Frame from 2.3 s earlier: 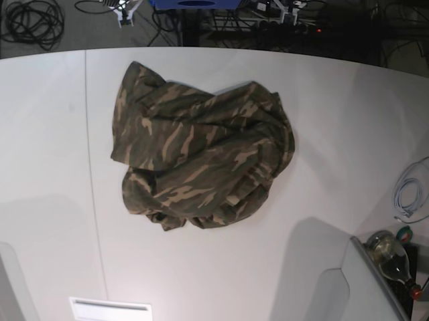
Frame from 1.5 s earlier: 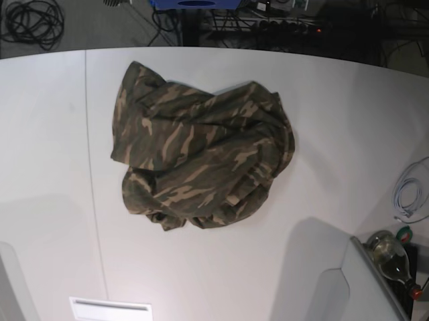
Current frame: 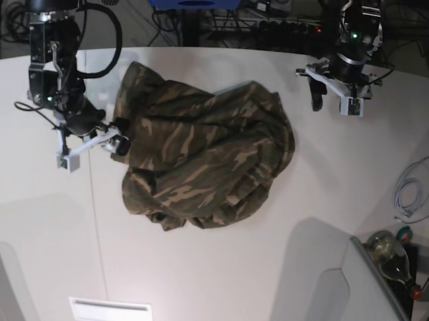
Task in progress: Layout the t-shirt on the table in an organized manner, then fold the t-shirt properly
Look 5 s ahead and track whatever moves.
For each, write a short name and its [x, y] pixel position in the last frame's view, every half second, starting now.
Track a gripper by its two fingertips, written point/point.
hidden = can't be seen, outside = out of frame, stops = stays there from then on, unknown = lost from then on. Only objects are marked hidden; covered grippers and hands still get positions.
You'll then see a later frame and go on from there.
camouflage t-shirt: [200, 150] [202, 150] [189, 144] [186, 143] [186, 143] [195, 151] [206, 162] [201, 156] [195, 150] [207, 161] [211, 174]
robot's left gripper: [340, 111]/[317, 109] [338, 106]/[324, 105] [334, 119]/[319, 118] [297, 178]/[271, 178] [249, 210]/[225, 209] [296, 215]/[294, 215] [347, 178]/[346, 178] [339, 140]/[327, 143] [321, 147]/[295, 148] [298, 121]/[298, 121] [267, 213]/[267, 213]
robot's right gripper: [120, 156]/[94, 145] [153, 131]/[140, 128] [122, 132]/[121, 132] [120, 125]/[119, 125] [121, 124]/[120, 124] [110, 142]/[109, 142] [59, 181]/[59, 180] [57, 168]/[48, 158] [53, 184]/[29, 172] [84, 171]/[84, 171] [179, 128]/[179, 128]

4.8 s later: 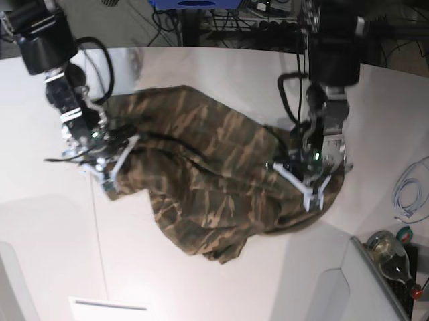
camouflage t-shirt: [216, 171] [207, 177] [207, 177] [210, 178] [225, 182] [240, 186] [233, 189] [218, 190] stops
robot's left gripper: [295, 175]/[295, 175] [231, 247]/[231, 247] [228, 163]/[228, 163] [318, 162]/[318, 162] [256, 143]/[256, 143] [314, 148]/[314, 148] [310, 202]/[310, 202] [293, 199]/[293, 199] [271, 134]/[271, 134] [240, 113]/[230, 105] [247, 117]/[226, 100]
robot's right gripper: [118, 155]/[118, 155] [197, 141]/[197, 141] [80, 182]/[70, 179] [108, 193]/[81, 181] [113, 232]/[88, 216] [117, 213]/[116, 213] [85, 167]/[85, 167] [80, 159]/[80, 159] [84, 154]/[83, 154] [85, 148]/[85, 148] [86, 144]/[85, 144]

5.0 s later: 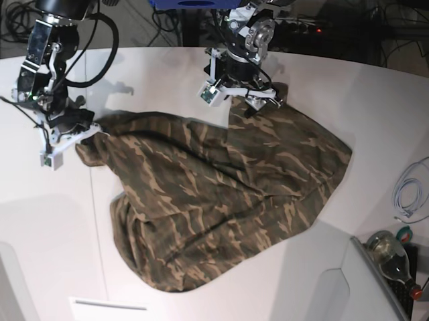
robot's left gripper: [247, 117]/[226, 100] [244, 109]/[244, 108] [308, 131]/[306, 131] [328, 173]/[327, 173] [306, 202]/[305, 202] [323, 211]/[303, 215] [347, 141]/[328, 150] [338, 155]/[319, 163] [328, 158]/[325, 159] [353, 146]/[352, 147] [360, 152]/[359, 152]
robot's right gripper: [86, 144]/[85, 144] [86, 144]/[85, 144] [94, 130]/[93, 130] [109, 119]/[108, 119] [106, 145]/[105, 145] [103, 141]/[102, 141] [101, 141]/[100, 141] [101, 141]/[100, 141] [101, 142]/[100, 142] [108, 126]/[107, 125] [117, 174]/[116, 174]

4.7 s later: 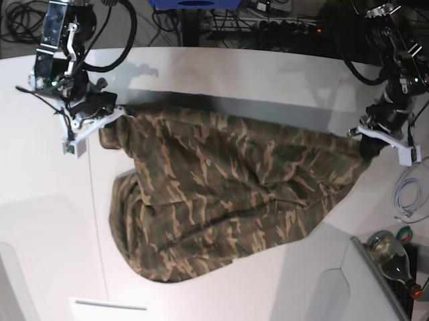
camouflage t-shirt: [219, 186] [223, 194] [224, 197] [224, 197] [224, 197] [224, 197] [224, 197] [223, 193] [218, 183] [184, 264] [152, 276]
robot's left gripper: [368, 155]/[367, 155] [360, 153]/[359, 154] [373, 157]/[372, 157] [364, 157]/[363, 157] [371, 153]/[370, 154] [370, 150]/[369, 150] [368, 150]/[367, 150] [368, 149]/[367, 149] [344, 147]/[342, 147] outside [311, 294]/[310, 294]
robot's right gripper: [109, 127]/[109, 127] [122, 186]/[121, 186] [104, 143]/[104, 143] [142, 217]/[132, 212] [146, 175]/[116, 165] [125, 198]/[103, 181] [135, 210]/[116, 193] [129, 199]/[128, 198] [103, 145]/[102, 144] [19, 317]/[18, 317] outside

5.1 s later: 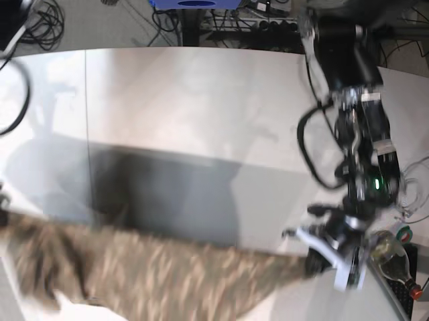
camouflage t-shirt: [147, 278] [155, 220] [158, 192] [159, 187] [159, 187] [170, 177] [170, 177] [169, 177] [168, 177] [171, 179] [173, 180]
robot's left gripper: [315, 274]/[313, 274] [306, 151]/[305, 151] [305, 121]/[303, 121] [364, 145]/[347, 147] [281, 156]/[281, 156] [312, 137]/[312, 137] [306, 182]/[306, 182] [317, 179]/[317, 179] [320, 187]/[320, 187] [305, 128]/[305, 128] [317, 130]/[317, 130]
robot's right gripper: outside [47, 113]/[47, 113] [56, 99]/[47, 91] [19, 113]/[9, 106] [43, 121]/[43, 121] [43, 88]/[43, 88] [29, 169]/[29, 169] [15, 151]/[15, 151] [12, 172]/[11, 172] [34, 180]/[34, 180] [35, 180]/[34, 180]

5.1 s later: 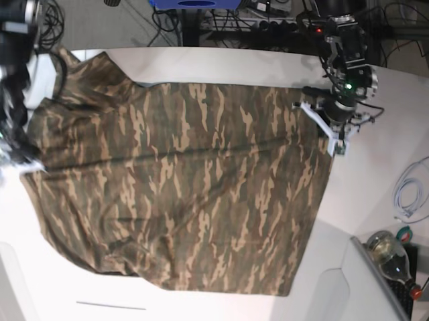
camouflage t-shirt: [173, 180] [173, 180] [173, 180] [173, 180] [173, 180] [173, 180] [176, 176] [180, 168] [183, 160] [184, 161] [186, 168]
robot's left gripper: [322, 137]/[322, 137] [357, 120]/[357, 120] [367, 104]/[352, 106] [365, 97]/[351, 99] [358, 94]/[344, 96] [349, 92]/[336, 96] [339, 97]/[338, 97] [354, 98]/[353, 98] [351, 93]/[350, 93] [349, 104]/[348, 104] [364, 129]/[363, 129]
robot's right gripper: [25, 176]/[25, 176] [31, 102]/[15, 91] [57, 91]/[38, 80] [63, 88]/[57, 85] [59, 87]/[58, 87] [59, 87]/[58, 87] [56, 85]/[55, 84] [57, 75]/[57, 75] [52, 71]/[52, 70] [57, 75]/[56, 75] [52, 105]/[51, 105]

